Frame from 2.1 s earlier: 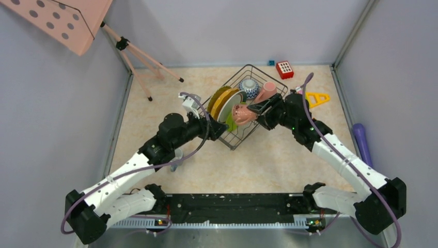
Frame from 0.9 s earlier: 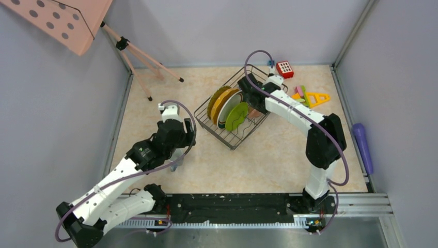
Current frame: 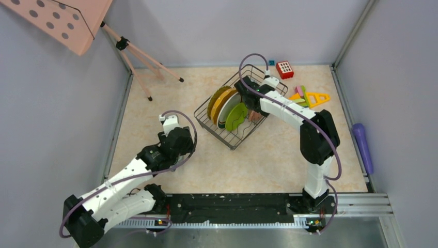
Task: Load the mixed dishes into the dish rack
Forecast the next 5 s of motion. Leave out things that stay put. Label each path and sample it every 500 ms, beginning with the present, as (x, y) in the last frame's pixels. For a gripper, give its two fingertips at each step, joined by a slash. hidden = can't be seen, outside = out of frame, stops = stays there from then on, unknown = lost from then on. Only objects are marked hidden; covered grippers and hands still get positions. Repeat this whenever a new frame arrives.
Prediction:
blue-grey mug: (176, 158) (176, 158) (177, 155) (180, 149) (203, 134) (220, 128) (228, 126) (230, 123) (232, 121) (235, 118) (237, 120)
robot's left gripper: (176, 145)/(191, 142) (179, 148)/(189, 146) (183, 153)/(183, 153) (185, 142)/(185, 142) (200, 130)/(200, 130) (217, 127)/(217, 127) (224, 126)/(224, 126) (227, 122)/(227, 122) (224, 118)/(231, 124) (190, 114)/(205, 117) (185, 122)/(201, 123)
robot's right gripper: (252, 102)/(266, 110) (255, 96)/(270, 105) (255, 100)/(271, 107) (244, 115)/(258, 113) (236, 130)/(240, 118) (238, 136)/(236, 119) (233, 135)/(231, 119) (232, 130)/(231, 121) (234, 128)/(235, 120) (238, 126)/(240, 118) (242, 122)/(243, 111)

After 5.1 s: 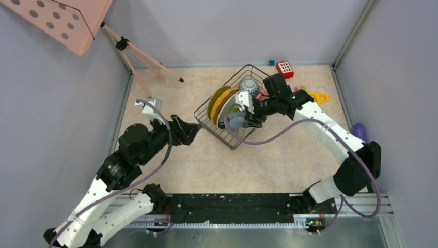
blue-grey mug: (237, 121) (236, 127) hidden hidden (236, 136) stops
robot's left gripper: (184, 123)/(200, 125) (186, 126)/(202, 127) (186, 126)/(202, 127) (186, 125)/(202, 127) (185, 126)/(202, 128) (185, 126)/(202, 128) (184, 128)/(201, 130) (195, 129)/(211, 130) stops
robot's right gripper: (243, 124)/(242, 114) (245, 128)/(241, 118) (243, 131)/(237, 122) (244, 133)/(238, 125) (247, 134)/(236, 118) (239, 126)/(231, 105) (235, 125)/(237, 103) (236, 113)/(253, 102) (234, 127)/(249, 120) (235, 131)/(247, 126) (235, 131)/(245, 127)

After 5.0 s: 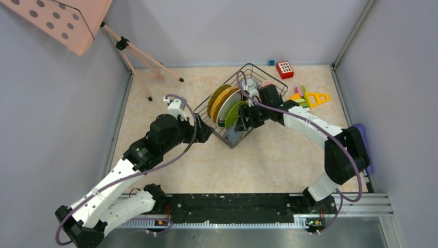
robot's left gripper: (196, 128)/(213, 129) (197, 129)/(213, 129) (196, 129)/(212, 128) (179, 127)/(195, 124) (159, 134)/(178, 129) (151, 133)/(169, 126) (146, 130)/(163, 123) (147, 122)/(163, 116) (146, 123)/(162, 118) (148, 118)/(164, 114) (152, 117)/(165, 115)
robot's right gripper: (234, 131)/(244, 127) (229, 130)/(239, 125) (229, 130)/(240, 125) (244, 119)/(260, 112) (281, 122)/(300, 124) (293, 121)/(313, 125) (295, 122)/(315, 125) (298, 118)/(315, 121) (297, 117)/(318, 122) (294, 118)/(314, 121) (294, 118)/(314, 121)

